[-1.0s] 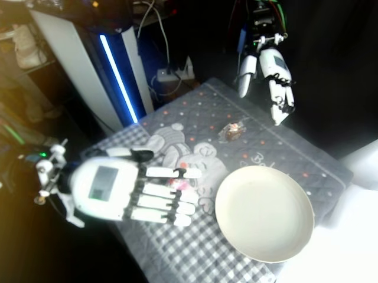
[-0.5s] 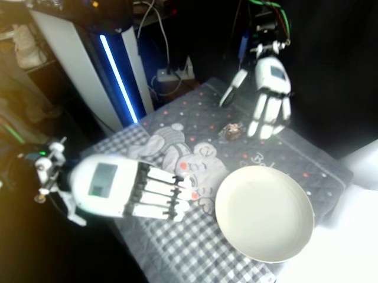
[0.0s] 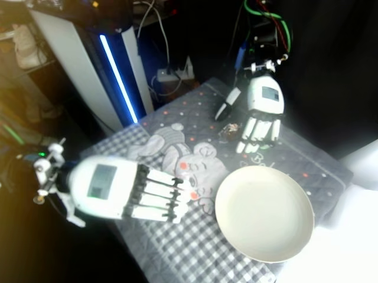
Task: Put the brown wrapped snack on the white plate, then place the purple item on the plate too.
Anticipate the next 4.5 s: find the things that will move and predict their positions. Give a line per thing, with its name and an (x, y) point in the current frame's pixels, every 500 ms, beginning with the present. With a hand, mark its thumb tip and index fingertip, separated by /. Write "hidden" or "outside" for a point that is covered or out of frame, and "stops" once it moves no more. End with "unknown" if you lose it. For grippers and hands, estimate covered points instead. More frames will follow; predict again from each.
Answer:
brown wrapped snack: (232, 131) (240, 130) (271, 131) (270, 192) (271, 193) (271, 193) (271, 193) hidden hidden hidden
left robot hand: (157, 177)/(190, 185) (156, 179)/(190, 187) (156, 181)/(190, 190) (162, 165)/(196, 179) (170, 166)/(203, 168) (171, 177)/(200, 178) (171, 184)/(191, 183) (182, 173)/(216, 173) (195, 157)/(248, 160) (208, 141)/(281, 148)
right robot hand: (216, 119)/(238, 152) (230, 130)/(246, 141) (255, 139)/(275, 147) (253, 159)/(302, 199) (238, 130)/(277, 161) (232, 113)/(263, 137) (231, 108)/(263, 131) (233, 101)/(266, 124) (234, 93)/(270, 115) (236, 85)/(273, 106)

